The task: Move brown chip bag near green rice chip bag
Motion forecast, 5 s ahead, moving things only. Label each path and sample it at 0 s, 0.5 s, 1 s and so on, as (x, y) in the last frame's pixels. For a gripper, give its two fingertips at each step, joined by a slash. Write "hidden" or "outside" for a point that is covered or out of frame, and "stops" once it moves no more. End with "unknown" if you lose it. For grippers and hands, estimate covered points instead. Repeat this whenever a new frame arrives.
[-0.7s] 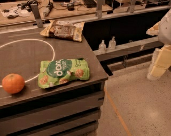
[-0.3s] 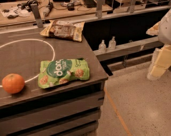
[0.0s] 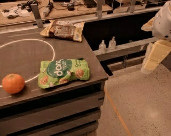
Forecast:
robot gripper with yellow fingers: (145, 72)/(142, 28) (131, 57)/(131, 19) (118, 48)/(120, 13) (105, 42)/(109, 11) (92, 36)/(98, 8) (83, 33)/(90, 7) (74, 30)/(81, 6) (67, 29)/(75, 7) (62, 34)/(71, 13) (63, 38)/(71, 18) (66, 40)/(72, 25)

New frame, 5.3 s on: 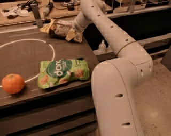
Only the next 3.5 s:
brown chip bag: (63, 30) (63, 29) (63, 29) (62, 27) (59, 29) (59, 35) (61, 45) (65, 50)
robot gripper with yellow fingers: (67, 40)/(72, 30) (68, 35)/(72, 27) (69, 31)/(71, 25) (69, 27)/(70, 22) (67, 28)/(69, 24) (66, 32)/(68, 25) (65, 37)/(67, 25) (66, 42)/(69, 17)

